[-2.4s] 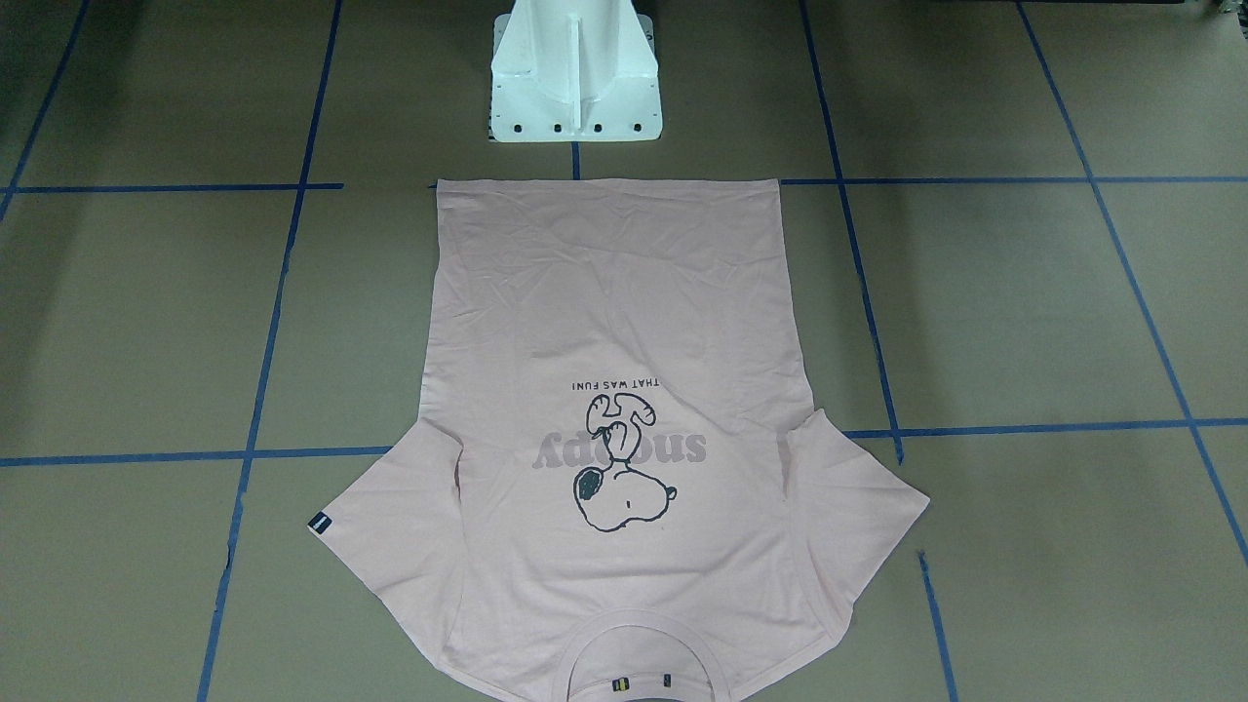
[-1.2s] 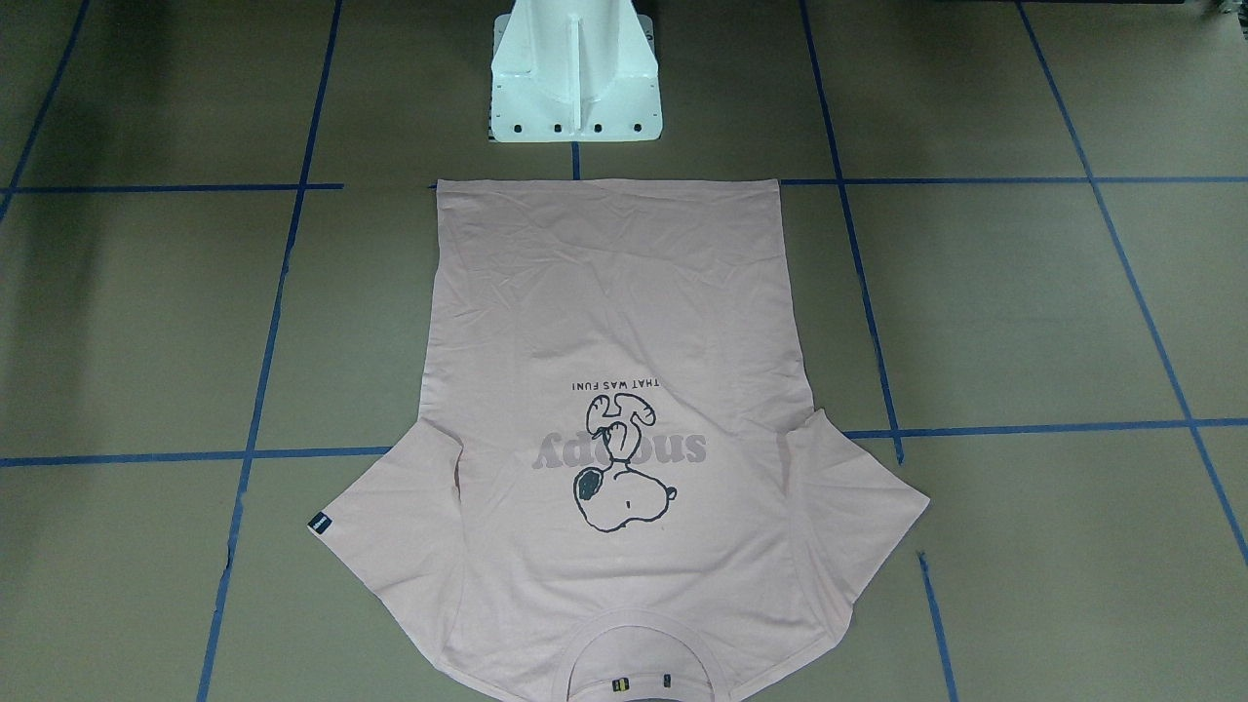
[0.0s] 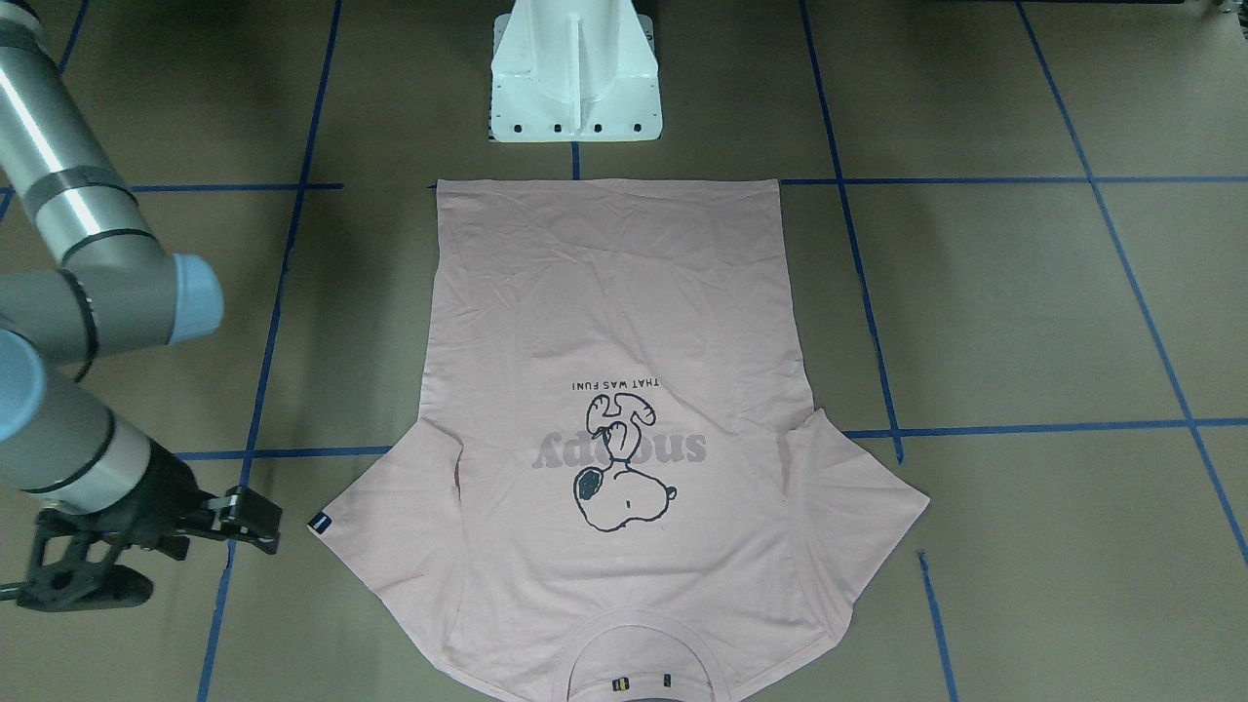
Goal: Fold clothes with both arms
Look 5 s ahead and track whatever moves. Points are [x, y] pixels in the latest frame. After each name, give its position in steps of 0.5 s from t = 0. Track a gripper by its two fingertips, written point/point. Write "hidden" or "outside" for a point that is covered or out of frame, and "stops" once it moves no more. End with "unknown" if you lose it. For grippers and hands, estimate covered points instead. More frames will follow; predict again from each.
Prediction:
robot's left gripper: outside outside/[1238, 375] outside/[1236, 377] outside/[1236, 376] outside/[1237, 377] outside/[1237, 377] outside/[1237, 377] outside/[1237, 377] outside/[1237, 376] [1246, 410]/[1162, 397] [1070, 447]/[995, 445]
robot's right gripper: [285, 556]/[200, 563] [347, 533]/[270, 539] [346, 532]/[274, 537] [346, 535]/[289, 539] [337, 540]/[330, 541] [391, 542]/[389, 543] [488, 535]/[486, 535] [547, 545]/[545, 546] [566, 543]/[532, 551] [578, 468]/[497, 473] [451, 386]/[367, 383]

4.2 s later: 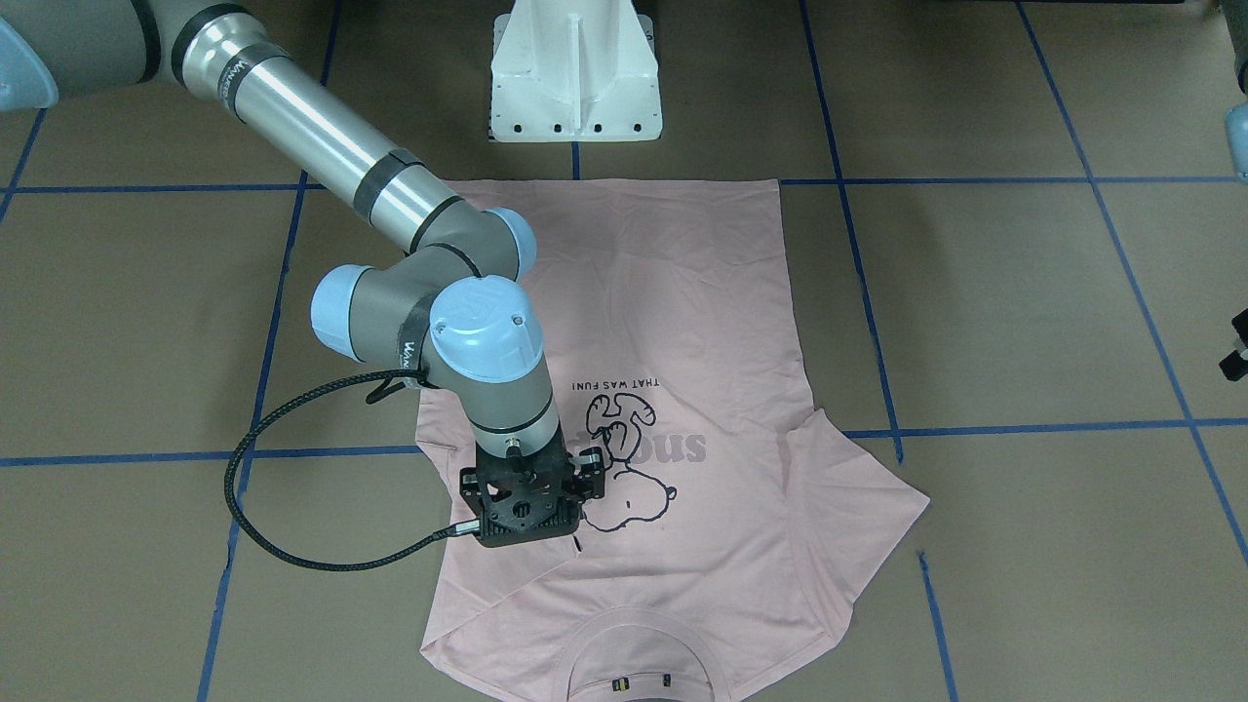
robot's left gripper: outside/[1231, 379] [1167, 422]/[1088, 414] [1018, 470]/[947, 470] [950, 491]/[885, 492] [943, 498]/[882, 499] [935, 503]/[892, 504] [909, 507]/[908, 507] [859, 495]/[859, 495] [722, 506]/[721, 506] [696, 511]/[678, 514] [709, 455]/[640, 459]
robot's right gripper: [580, 526]/[526, 536] [539, 430]/[457, 428] [405, 371]/[320, 371] [360, 370]/[273, 375] [358, 371]/[271, 375] [359, 371]/[271, 375] [359, 371]/[271, 375] [358, 370]/[271, 374] [361, 367]/[273, 372] [363, 363]/[275, 369] [387, 343]/[304, 350]

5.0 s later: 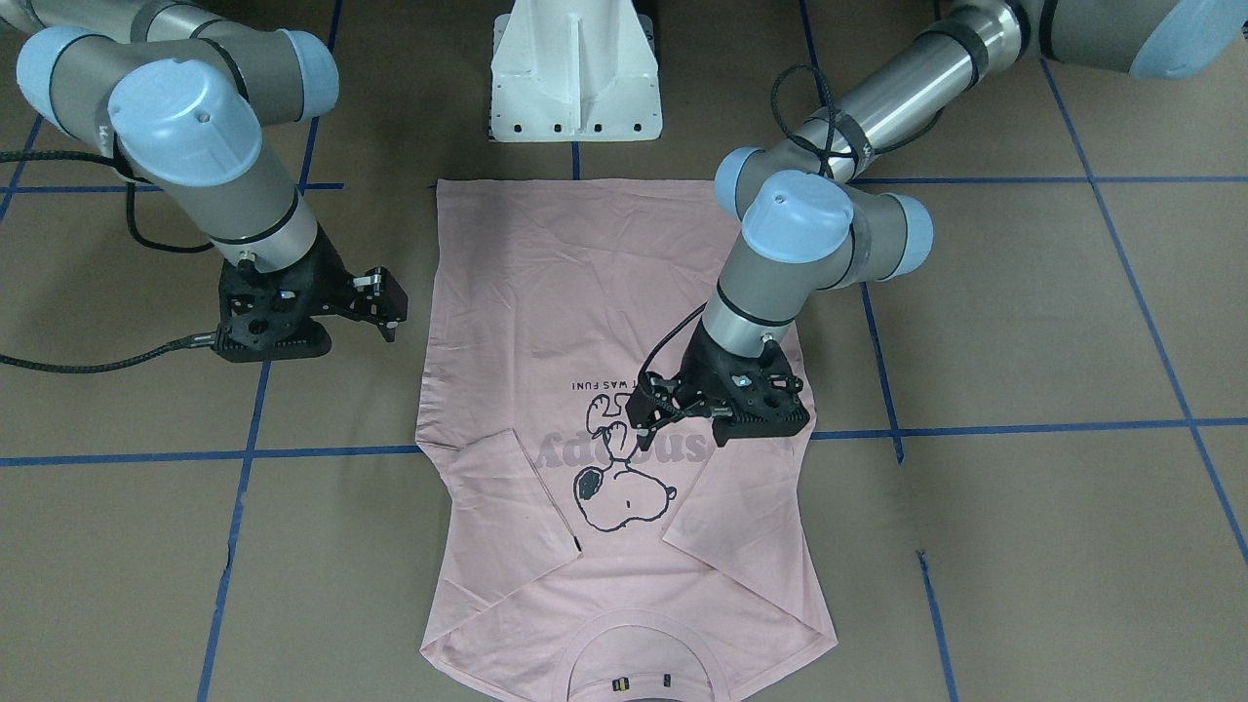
robot's left gripper: [711, 452]/[640, 454] [762, 352]/[694, 350] [831, 275]/[766, 271] [862, 255]/[798, 251] [861, 254]/[797, 250] [859, 254]/[795, 250] [859, 255]/[795, 250] [858, 255]/[795, 250] [869, 243]/[808, 242] [858, 201]/[805, 208] [791, 184]/[738, 197]
robot's right gripper: [389, 341]/[306, 348] [442, 261]/[370, 264] [485, 204]/[420, 204] [489, 178]/[428, 176] [479, 189]/[420, 185] [479, 194]/[421, 190] [469, 198]/[434, 196] [456, 195]/[454, 195] stops

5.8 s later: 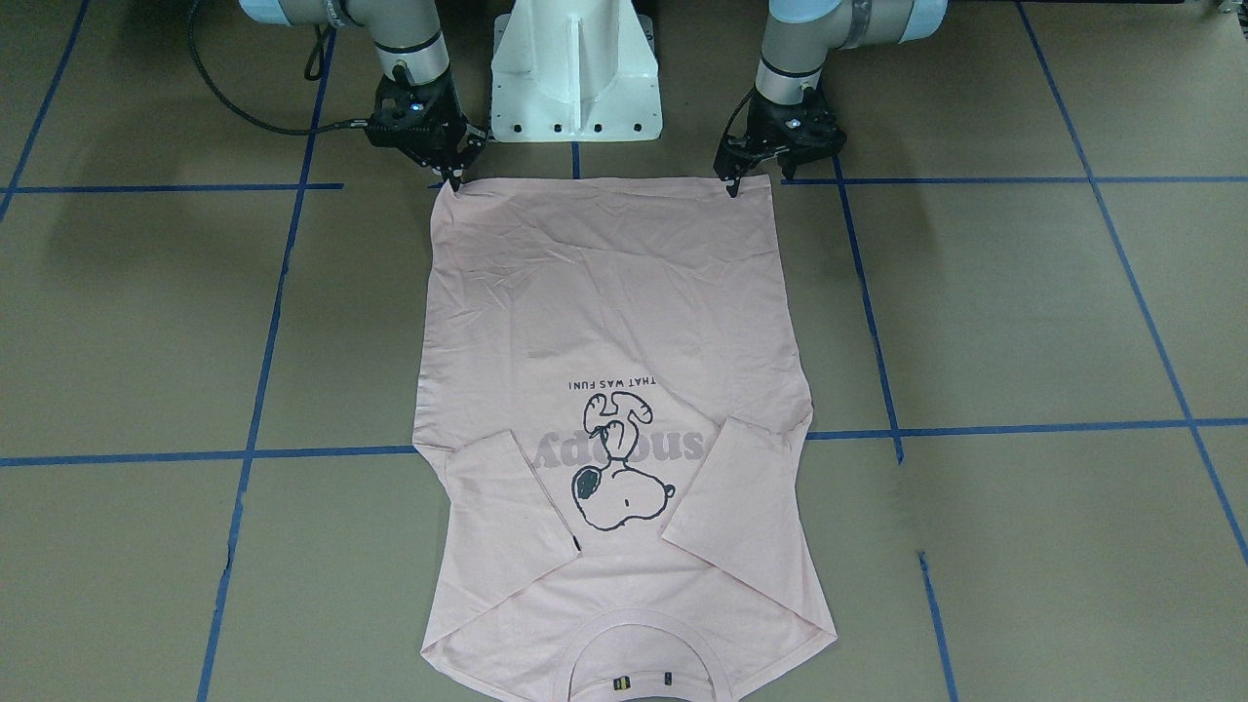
pink Snoopy T-shirt: [616, 443] [616, 443] [616, 443] [616, 443] [614, 439] [612, 401] [609, 361] [604, 324] [607, 335] [616, 368] [625, 394]
robot's left gripper: [785, 181]/[733, 196] [786, 184]/[737, 199] [775, 188]/[740, 198] [759, 193]/[752, 195] [750, 184]/[749, 184] [736, 128]/[734, 129] [733, 56]/[731, 56] [736, 54]/[735, 54] [745, 92]/[744, 92] [771, 172]/[770, 172] [803, 289]/[801, 289]
robot's right gripper: [458, 194]/[456, 194] [458, 194]/[457, 194] [457, 195]/[456, 195] [456, 196]/[455, 196] [453, 188]/[451, 188] [435, 152]/[433, 152] [426, 94]/[425, 94] [415, 87]/[414, 87] [428, 155]/[427, 155] [428, 277]/[426, 277] [437, 393]/[436, 394]

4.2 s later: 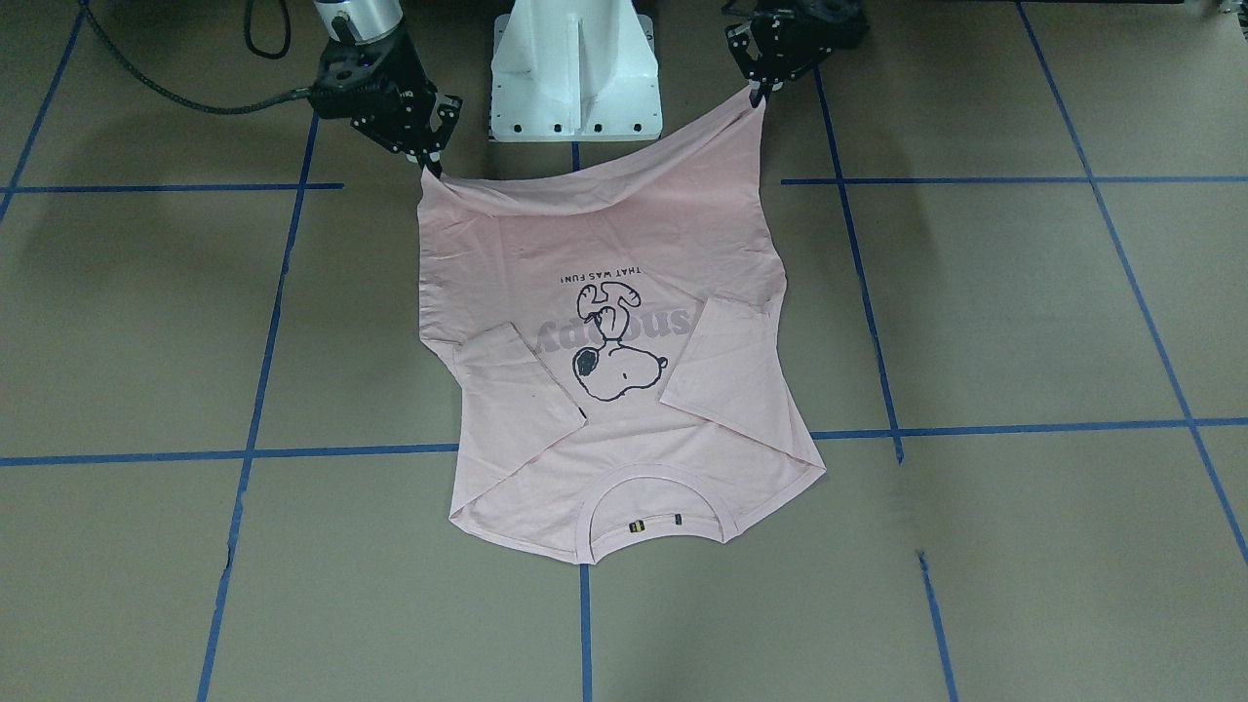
pink Snoopy T-shirt: [610, 349] [620, 381] [626, 397] [629, 404] [633, 410] stops
robot's left gripper: [762, 118]/[760, 118] [776, 220]/[775, 220] [813, 335]/[811, 335] [834, 408]/[833, 408] [850, 428]/[849, 428] [858, 444]/[857, 445] [852, 448]/[850, 448] [876, 440]/[823, 450] [863, 411]/[795, 422] [846, 373]/[778, 385] [841, 365]/[773, 377]
robot's right gripper: [440, 199]/[438, 199] [429, 331]/[427, 331] [444, 434]/[442, 435] [459, 487]/[457, 487] [457, 513]/[455, 514] [457, 525]/[455, 525] [465, 523]/[457, 524] [499, 508]/[429, 520] [500, 432]/[424, 442] [490, 366]/[419, 367] [488, 355]/[419, 355]

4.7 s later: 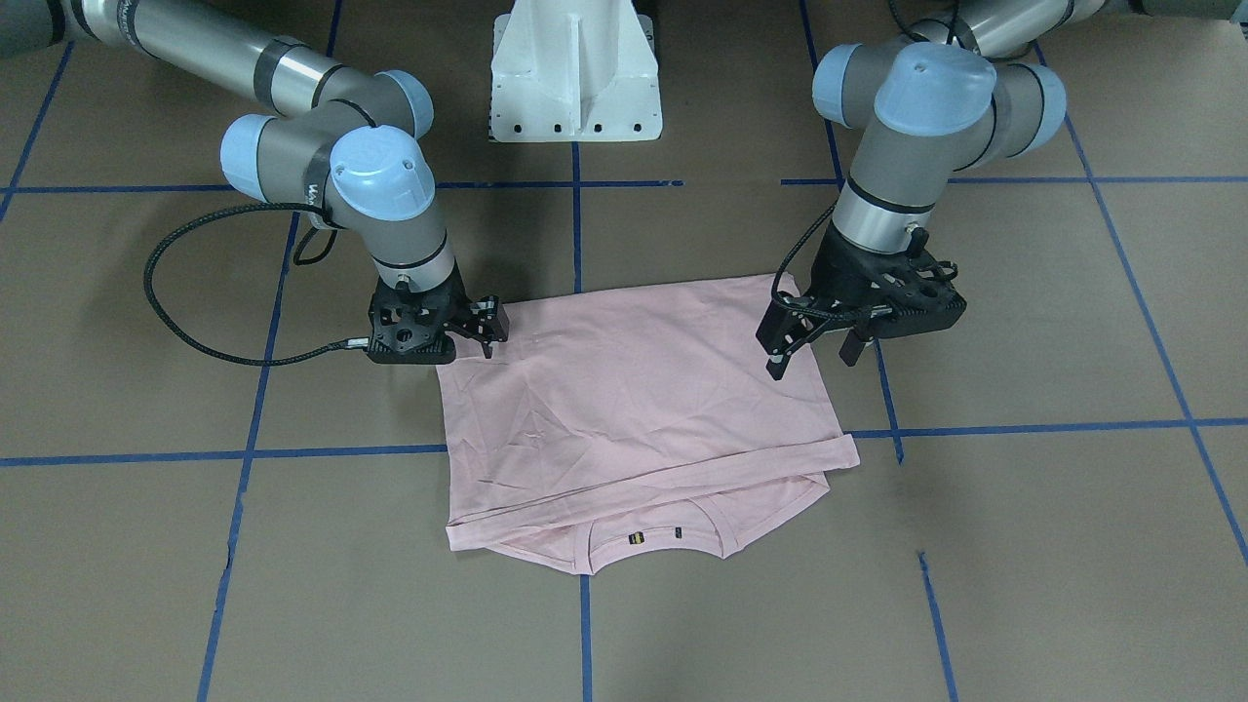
pink Snoopy T-shirt: [634, 415] [634, 415] [634, 415] [634, 415] [627, 409] [598, 386] [566, 354] [540, 322] [515, 289] stops
robot's left gripper: [842, 367]/[774, 379] [839, 364]/[771, 375] [838, 363]/[770, 374] [838, 363]/[770, 374] [838, 363]/[770, 374] [837, 363]/[769, 374] [835, 360]/[767, 370] [826, 352]/[757, 361] [770, 284]/[709, 297] [724, 226]/[674, 251] [722, 228]/[674, 256]
robot's right gripper: [490, 359]/[421, 359] [485, 353]/[416, 352] [472, 350]/[423, 349] [453, 347]/[436, 347] [441, 335]/[441, 335] [417, 276]/[417, 276] [403, 181]/[403, 181] [425, 122]/[412, 122] [466, 154]/[409, 153] [463, 184]/[397, 182] [464, 190]/[398, 188]

